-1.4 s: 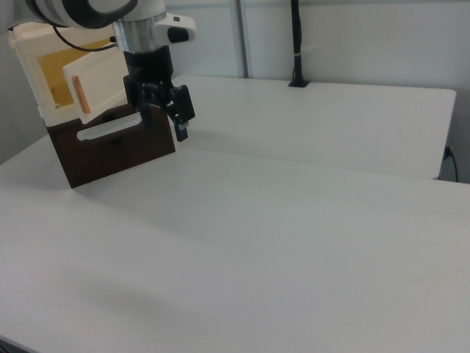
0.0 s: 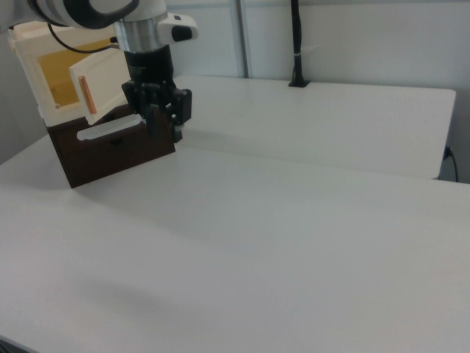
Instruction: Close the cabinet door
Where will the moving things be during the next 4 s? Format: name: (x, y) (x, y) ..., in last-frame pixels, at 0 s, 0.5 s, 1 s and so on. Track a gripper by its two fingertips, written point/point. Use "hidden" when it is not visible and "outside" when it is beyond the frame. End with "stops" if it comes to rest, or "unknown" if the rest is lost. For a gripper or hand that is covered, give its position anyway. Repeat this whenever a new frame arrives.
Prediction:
cream cabinet door with copper handle: (108, 79) (109, 79) (109, 79) (106, 78) (100, 75) (95, 72) stops
gripper: (180, 140)/(156, 135) (148, 127)/(146, 127) (143, 99)/(140, 100) (110, 84)/(105, 87) (71, 76)/(66, 78) (63, 86)/(60, 88) (57, 81)/(53, 82) (82, 99)/(78, 100) (130, 128)/(125, 128)

